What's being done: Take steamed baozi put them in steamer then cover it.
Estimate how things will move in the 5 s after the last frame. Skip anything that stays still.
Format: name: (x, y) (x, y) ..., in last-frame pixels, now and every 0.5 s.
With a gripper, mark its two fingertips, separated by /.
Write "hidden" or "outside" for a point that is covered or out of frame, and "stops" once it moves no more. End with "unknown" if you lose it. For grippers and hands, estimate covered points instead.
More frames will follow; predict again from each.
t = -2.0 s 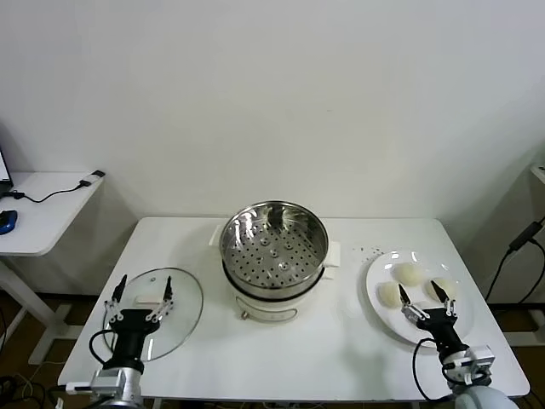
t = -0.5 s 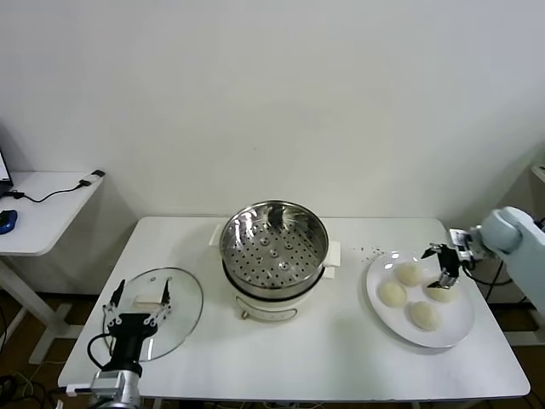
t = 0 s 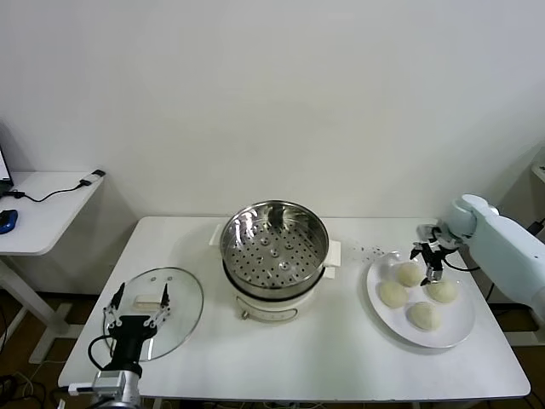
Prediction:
white baozi: (410, 273) (410, 273) (409, 273) (383, 229) (339, 197) (304, 213) (276, 228) (278, 233) stops
robot's left gripper: (125, 283)/(166, 284) (124, 285)/(164, 286) (124, 287)/(164, 288) (123, 289)/(164, 291) (123, 292)/(164, 293) (121, 295)/(162, 296) (122, 297)/(163, 297) (124, 297)/(165, 298) (126, 298)/(166, 299) stops
robot's right gripper: (412, 261)/(420, 287) (408, 264)/(416, 288) (405, 259)/(413, 280) (370, 203)/(386, 222) (293, 178)/(317, 189) (263, 211)/(289, 214) (267, 233)/(291, 234) (266, 226)/(296, 228) (299, 189)/(324, 209) (369, 215)/(377, 243) (398, 264)/(404, 292)

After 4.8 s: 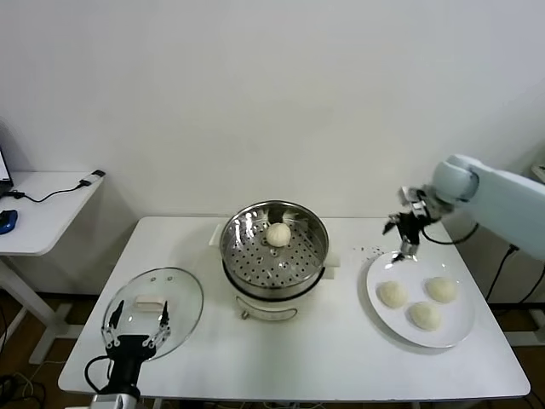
white baozi: (393, 294) (393, 294) (393, 294) (375, 257) (358, 221) (318, 201) (266, 220) (251, 249) (251, 254) stops
robot's right gripper: (392, 247)/(399, 275) (398, 278)/(403, 305) (393, 285)/(396, 309) (394, 277)/(396, 299) (375, 211)/(376, 233) (304, 184)/(305, 206) (260, 220)/(263, 243) (253, 243)/(256, 266) (257, 234)/(261, 262) (320, 217)/(327, 247) (392, 258)/(400, 288)

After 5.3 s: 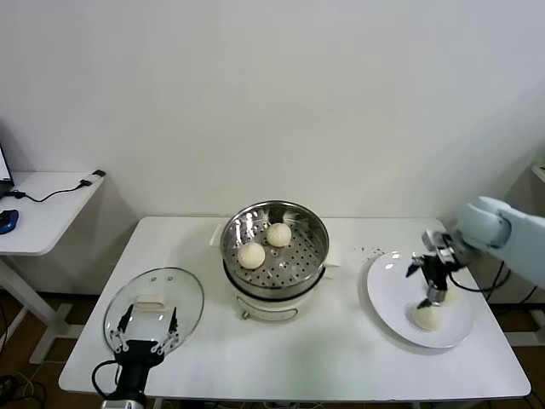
white baozi: (425, 315) (425, 315) (417, 308) (380, 273) (343, 238) (308, 218) (282, 257) (277, 274) stops
robot's right gripper: (414, 284)/(423, 315) (427, 299)/(435, 329) (423, 304)/(431, 330) (411, 278)/(421, 302) (352, 208)/(373, 225) (285, 218)/(313, 224) (267, 261)/(296, 260) (261, 278)/(293, 275) (263, 258)/(297, 259) (321, 209)/(345, 232) (399, 234)/(409, 262)

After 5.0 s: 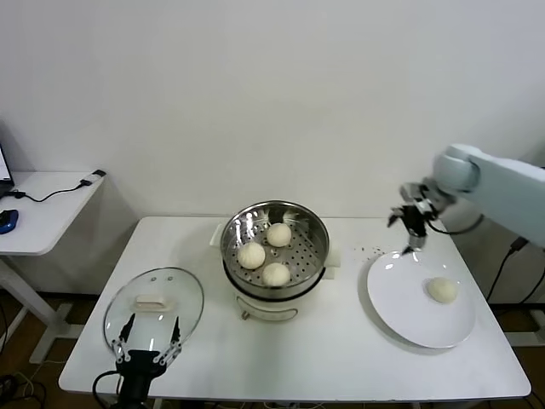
white baozi: (441, 290) (441, 290) (441, 290) (441, 290) (434, 277) (383, 221) (320, 209) (301, 232) (299, 250) stops
robot's right gripper: (399, 234)/(409, 262) (435, 268)/(442, 296) (444, 275)/(450, 302) (440, 280)/(445, 303) (433, 269)/(436, 290) (381, 208)/(383, 228) (315, 199)/(318, 221) (301, 226)/(306, 247) (301, 241)/(307, 265) (302, 230)/(308, 256) (305, 195)/(304, 223)

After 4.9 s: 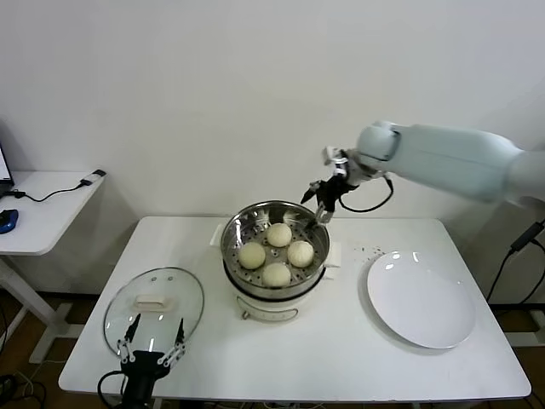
glass lid with white handle: (153, 314) (153, 314) (153, 314) (153, 314) (153, 314) (153, 314) (153, 314) (151, 310) (139, 298) (141, 276) (164, 252)
robot's left gripper: (142, 314)/(182, 318) (137, 305)/(178, 311) (128, 296)/(167, 309) (150, 291)/(163, 314) (150, 291)/(153, 313) (148, 282)/(150, 303) (148, 275)/(152, 293) (151, 280)/(152, 286) (141, 273)/(142, 274) (120, 245)/(121, 246) (158, 216)/(159, 218)
robot's right gripper: (304, 202)/(306, 230) (323, 176)/(308, 200) (365, 181)/(341, 193) (397, 215)/(372, 222) (410, 238)/(383, 245) (411, 247)/(384, 254) (412, 254)/(385, 261) (410, 257)/(383, 266) (412, 258)/(386, 267) (415, 254)/(388, 263) (411, 251)/(384, 260)

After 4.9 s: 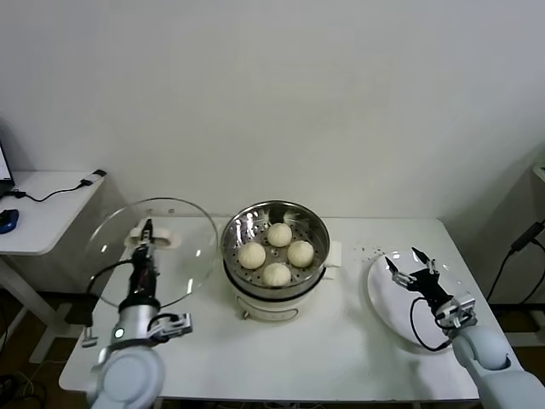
glass lid with white handle: (152, 254) (215, 245) (263, 238) (271, 241) (276, 244) stops
robot's left gripper: (145, 221)/(146, 223) (213, 205)/(214, 207) (263, 204)/(263, 207) (275, 209)/(276, 211) (274, 211)/(274, 213) (275, 215)/(275, 217) (274, 215)/(274, 217) (275, 212)/(275, 220) (269, 209)/(273, 232) (231, 214)/(246, 239) (165, 242)/(199, 259)
robot's right gripper: (411, 252)/(385, 261) (413, 251)/(387, 260) (418, 252)/(391, 261) (419, 255)/(392, 264) (419, 256)/(392, 265) (418, 256)/(392, 266) (418, 257)/(392, 267) (420, 257)/(393, 266) (421, 257)/(394, 267) (425, 258)/(398, 266) (431, 258)/(402, 265)

